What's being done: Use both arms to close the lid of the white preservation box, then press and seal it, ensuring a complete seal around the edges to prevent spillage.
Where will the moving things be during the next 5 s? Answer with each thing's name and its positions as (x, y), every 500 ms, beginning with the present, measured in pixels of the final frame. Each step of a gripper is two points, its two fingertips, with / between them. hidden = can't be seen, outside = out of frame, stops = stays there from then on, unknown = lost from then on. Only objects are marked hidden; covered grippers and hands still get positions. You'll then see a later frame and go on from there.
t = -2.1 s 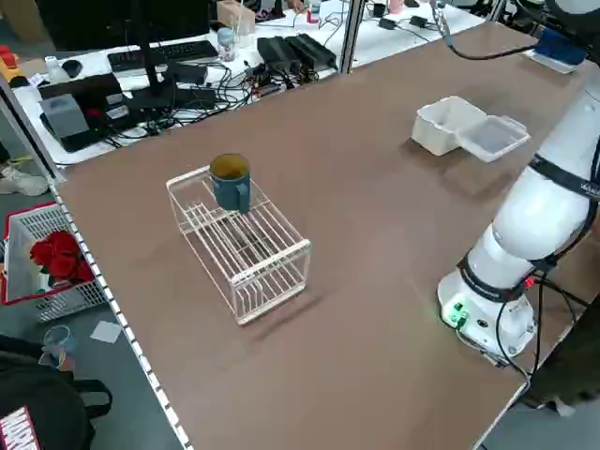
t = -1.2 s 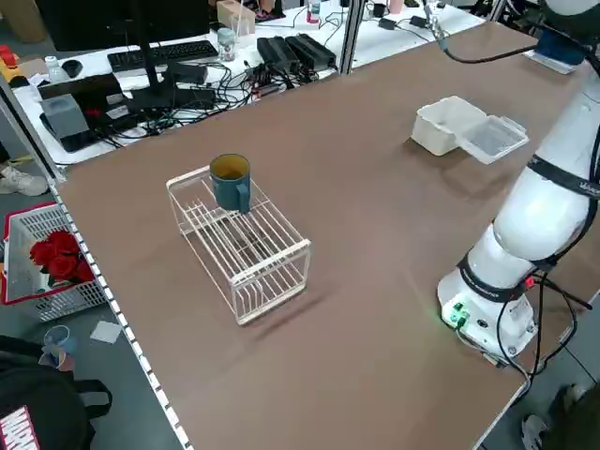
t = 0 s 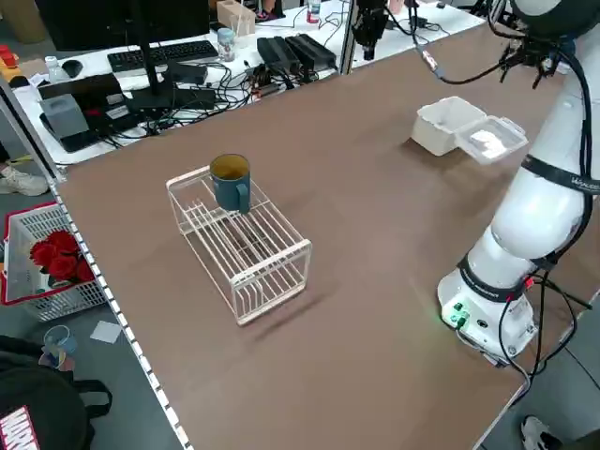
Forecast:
translucent white box lid: (490, 140) (490, 140) (490, 140) (490, 140) (489, 141) (489, 140) (490, 138) (491, 135) (492, 131) (492, 127) (490, 118)
right gripper: (501, 82)/(534, 88) (498, 123)/(530, 132) (501, 133)/(525, 140) (505, 143)/(521, 148) (508, 153)/(517, 156) (507, 150)/(513, 152) (508, 145)/(511, 147) (508, 137)/(512, 139) (508, 128)/(512, 130) (507, 118)/(511, 120) (501, 102)/(505, 104)

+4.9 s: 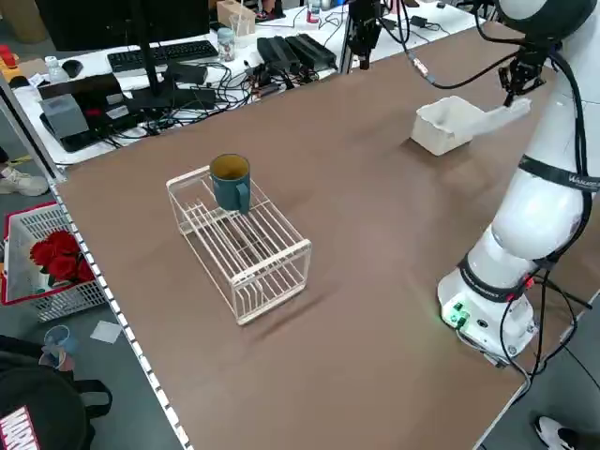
translucent white box lid: (493, 119) (480, 113) (466, 107) (458, 104) (456, 105) (454, 106) stops
left gripper: (362, 68)/(367, 68) (362, 68)/(366, 68) (361, 68)/(366, 68) (361, 71)/(366, 71) (362, 79)/(367, 79) (373, 89)/(378, 89) (391, 101)/(395, 101) (409, 113)/(413, 113) (414, 118)/(418, 118) (416, 121)/(420, 121) (419, 123)/(423, 123)
right gripper: (504, 105)/(508, 107) (489, 89)/(493, 91) (473, 73)/(477, 75) (463, 69)/(467, 71) (460, 82)/(463, 84) (456, 90)/(460, 92) (452, 96)/(456, 98) (448, 101)/(452, 103) stops

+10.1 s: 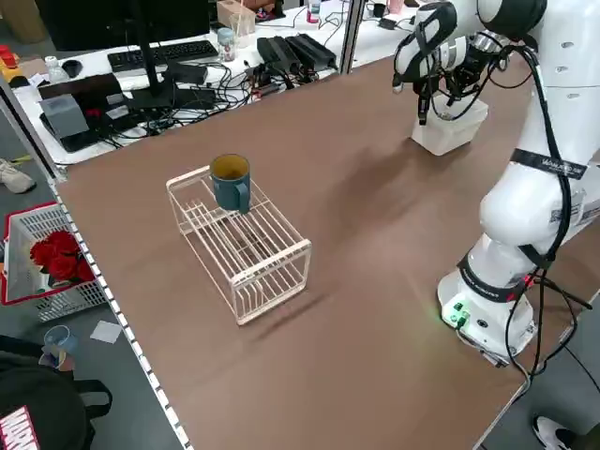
left gripper: (420, 125)/(424, 125) (420, 125)/(424, 125) (421, 122)/(425, 122) (423, 114)/(427, 114) (424, 100)/(428, 100) (425, 85)/(428, 85) (439, 83)/(442, 83) (452, 85)/(456, 85) (459, 90)/(463, 90) stops
right gripper: (446, 104)/(450, 106) (446, 104)/(450, 106) (447, 104)/(450, 106) (448, 103)/(452, 105) (451, 103)/(455, 105) (456, 102)/(459, 104) (469, 83)/(472, 85) (475, 89)/(479, 90) (477, 94)/(480, 95) stops

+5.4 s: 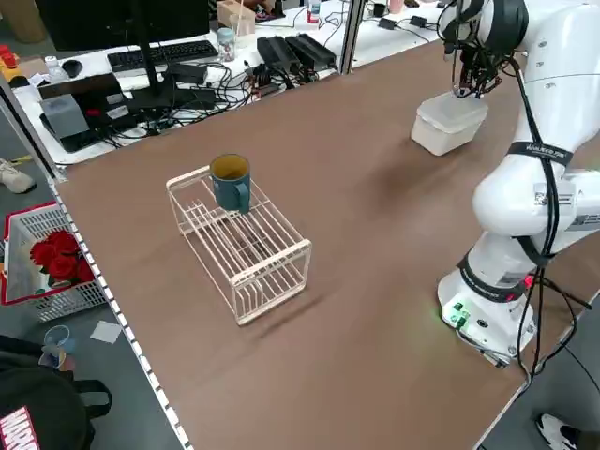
left gripper: (460, 95)/(464, 95) (460, 95)/(464, 95) (460, 95)/(463, 95) (459, 94)/(463, 94) (458, 94)/(462, 94) (452, 92)/(456, 92) (441, 92)/(444, 92) (437, 101)/(440, 101) (434, 107)/(438, 107) stops
right gripper: (475, 98)/(479, 98) (475, 98)/(479, 98) (475, 98)/(479, 98) (475, 98)/(479, 98) (475, 98)/(479, 98) (475, 96)/(479, 97) (472, 91)/(476, 92) (455, 85)/(459, 86) (444, 83)/(447, 84) (439, 86)/(443, 87) (432, 88)/(436, 90)

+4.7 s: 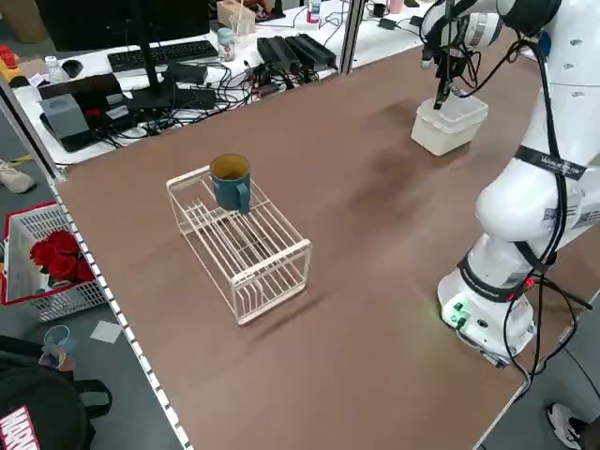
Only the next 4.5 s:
left gripper: (435, 109)/(439, 110) (435, 109)/(439, 110) (435, 109)/(439, 110) (435, 109)/(439, 110) (435, 109)/(439, 110) (435, 109)/(439, 110) (435, 109)/(439, 110) (435, 109)/(439, 110) (434, 104)/(437, 105) (430, 92)/(434, 92)
right gripper: (438, 87)/(442, 88) (428, 89)/(432, 90) (427, 92)/(431, 93) (428, 95)/(432, 96) (428, 98)/(432, 98) (428, 98)/(432, 98) (428, 98)/(432, 98) (428, 98)/(432, 98) (429, 91)/(432, 92) (429, 75)/(433, 76)

